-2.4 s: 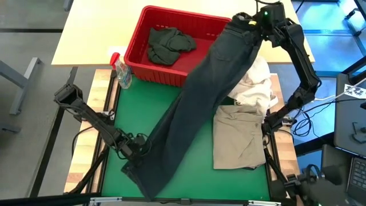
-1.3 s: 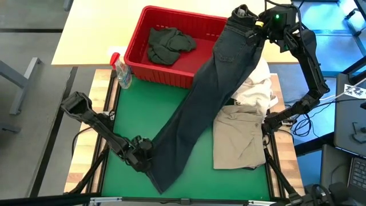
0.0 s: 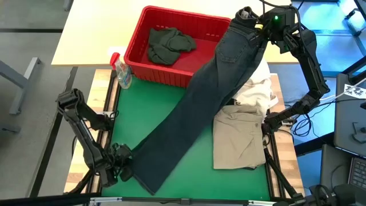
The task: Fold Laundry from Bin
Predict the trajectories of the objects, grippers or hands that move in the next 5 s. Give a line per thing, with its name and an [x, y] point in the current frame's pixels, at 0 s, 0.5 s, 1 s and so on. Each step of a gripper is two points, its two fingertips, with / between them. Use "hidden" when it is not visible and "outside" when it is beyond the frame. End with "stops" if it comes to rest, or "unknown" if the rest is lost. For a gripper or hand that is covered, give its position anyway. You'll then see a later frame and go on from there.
dark blue jeans: [198, 102] [198, 100] [198, 98] [198, 100] [199, 102] [197, 108] [194, 116] [191, 124] [189, 126] [192, 125] [182, 133]
left gripper: [133, 165]/[132, 167] [133, 160]/[132, 161] [134, 157]/[133, 158] [138, 162]/[136, 163] [141, 167]/[140, 169] [139, 171]/[138, 173] [133, 174]/[132, 176] [128, 178]/[126, 180] [127, 179]/[126, 181] [133, 177]/[132, 179] [138, 172]/[135, 176]
right gripper: [250, 39]/[251, 41] [250, 40]/[251, 42] [250, 41]/[251, 42] [251, 40]/[252, 42] [252, 40]/[253, 41] [254, 47]/[255, 49] [256, 60]/[257, 62] [258, 73]/[259, 75] [257, 78]/[258, 80] [260, 77]/[261, 78] [233, 94]/[233, 96]

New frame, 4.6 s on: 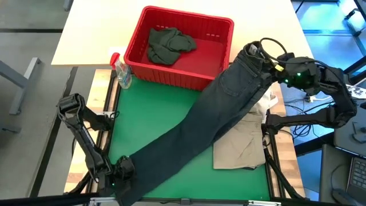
dark blue jeans: [193, 124] [179, 135] [166, 146] [161, 152] [158, 158] [157, 160] [157, 160] [157, 160] [157, 162] [157, 162] [159, 156]
left gripper: [134, 177]/[133, 179] [138, 170]/[135, 175] [142, 164]/[137, 171] [132, 157]/[128, 165] [118, 151]/[116, 157] [121, 145]/[117, 152] [122, 144]/[118, 151] [122, 144]/[119, 150] [125, 146]/[122, 153] [135, 161]/[133, 168] [142, 169]/[141, 173]
right gripper: [261, 76]/[262, 78] [226, 98]/[226, 100] [191, 121]/[191, 123] [170, 149]/[169, 151] [152, 179]/[152, 181] [149, 179]/[149, 182] [145, 180]/[145, 182] [140, 177]/[141, 180] [142, 180]/[143, 186] [154, 177]/[155, 181] [162, 164]/[162, 167]

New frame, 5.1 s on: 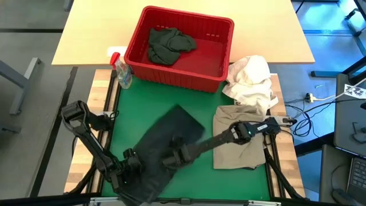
dark blue jeans: [160, 154] [156, 148] [155, 149] [155, 149] [155, 149] [155, 149] [155, 149] [154, 149] [153, 149] [146, 151] [144, 153]
left gripper: [144, 170]/[142, 172] [151, 167]/[150, 170] [150, 178]/[149, 184] [146, 193]/[144, 199] [147, 196]/[145, 200] [149, 195]/[148, 198] [151, 194]/[150, 197] [151, 193]/[150, 196] [151, 193]/[150, 195] [144, 198]/[143, 200] [142, 202]/[141, 204]
right gripper: [162, 160]/[163, 163] [157, 137]/[157, 140] [171, 171]/[170, 176] [175, 194]/[176, 200] [174, 196]/[175, 202] [172, 196]/[173, 202] [170, 195]/[170, 200] [168, 194]/[168, 199] [165, 194]/[165, 197] [163, 193]/[164, 196] [162, 192]/[162, 195]

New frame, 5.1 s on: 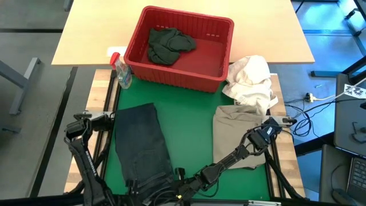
dark blue jeans: [144, 154] [144, 154] [146, 153] [146, 152] [145, 152] [146, 152] [151, 149] [163, 141] stops
left gripper: [142, 203]/[141, 205] [142, 203]/[141, 205] [144, 201]/[142, 205] [144, 195]/[142, 199] [143, 188]/[141, 194] [143, 165]/[142, 170] [149, 145]/[148, 149] [162, 136]/[161, 139] [164, 133]/[164, 141] [164, 129]/[165, 137] [164, 127]/[166, 135]
right gripper: [161, 192]/[162, 195] [161, 192]/[162, 196] [179, 189]/[180, 196] [170, 188]/[171, 193] [160, 187]/[161, 191] [156, 172]/[157, 175] [160, 158]/[160, 161] [171, 152]/[172, 154] [178, 145]/[180, 153] [178, 143]/[179, 150] [178, 149]/[179, 156]

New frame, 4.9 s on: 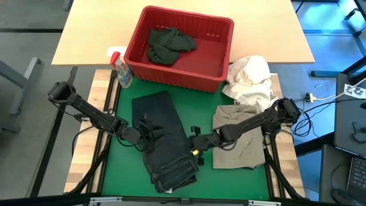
left gripper: [164, 128]/[165, 135] [166, 126]/[168, 133] [168, 132]/[168, 140] [170, 135]/[170, 140] [172, 137]/[171, 141] [172, 137]/[171, 141] [172, 137]/[170, 141] [172, 137]/[171, 141] [172, 136]/[171, 140] [172, 139]/[171, 143] [173, 141]/[171, 146]
right gripper: [177, 144]/[178, 151] [183, 170]/[184, 177] [183, 179]/[185, 184] [185, 180]/[187, 183] [187, 181]/[188, 183] [189, 180]/[190, 182] [190, 179]/[192, 181] [190, 178]/[191, 181] [189, 175]/[190, 177] [185, 175]/[186, 177] [181, 175]/[182, 177]

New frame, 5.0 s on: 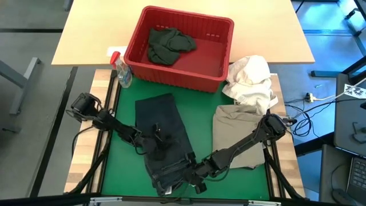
left gripper: [173, 141]/[171, 146] [174, 139]/[173, 148] [152, 167]/[149, 175] [154, 167]/[151, 173] [158, 167]/[156, 170] [158, 168]/[157, 170] [155, 169]/[154, 171] [154, 166]/[153, 168] [155, 165]/[154, 167] [155, 166]/[153, 169] [154, 170]/[152, 176]
right gripper: [181, 175]/[182, 177] [181, 175]/[182, 177] [181, 175]/[182, 177] [181, 175]/[182, 177] [182, 175]/[183, 177] [182, 176]/[184, 178] [182, 176]/[184, 178] [191, 179]/[191, 184] [195, 180]/[193, 187] [200, 175]/[197, 184] [208, 163]/[208, 175]

